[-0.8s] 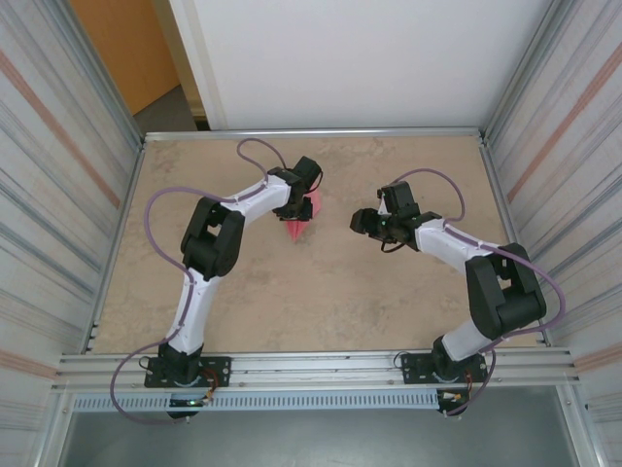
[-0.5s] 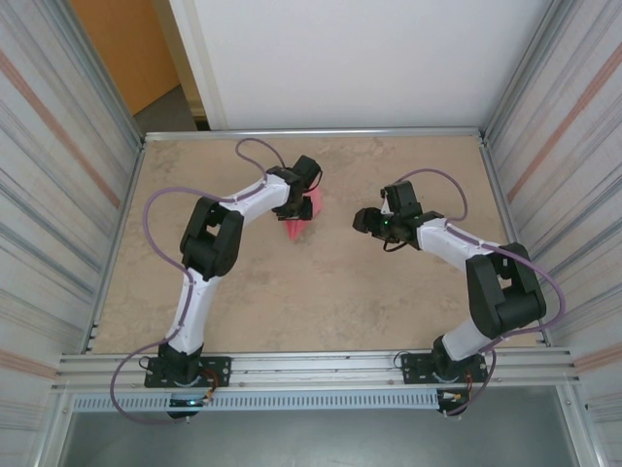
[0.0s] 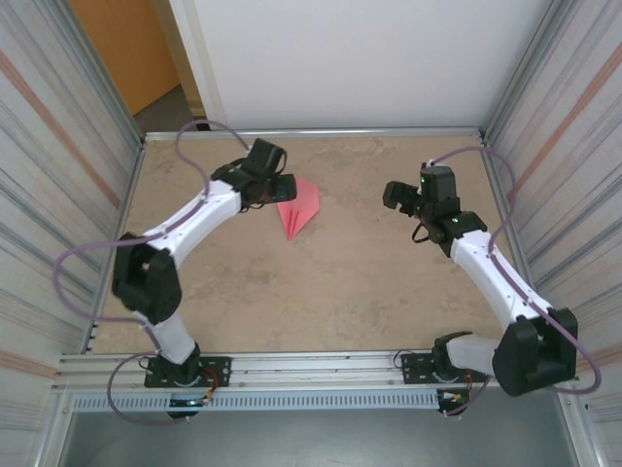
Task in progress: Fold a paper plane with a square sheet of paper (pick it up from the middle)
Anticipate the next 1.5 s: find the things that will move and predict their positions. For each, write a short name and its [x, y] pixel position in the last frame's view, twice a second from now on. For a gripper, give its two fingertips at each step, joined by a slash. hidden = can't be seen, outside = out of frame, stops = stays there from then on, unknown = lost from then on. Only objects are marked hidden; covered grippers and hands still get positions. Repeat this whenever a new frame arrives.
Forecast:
robot's left gripper: [261, 193]/[288, 189] [187, 230]/[221, 221] [178, 225]/[212, 221] [183, 220]/[215, 219]
robot's right gripper: [393, 190]/[426, 199] [447, 212]/[481, 227] [433, 213]/[465, 223] [418, 216]/[449, 221]

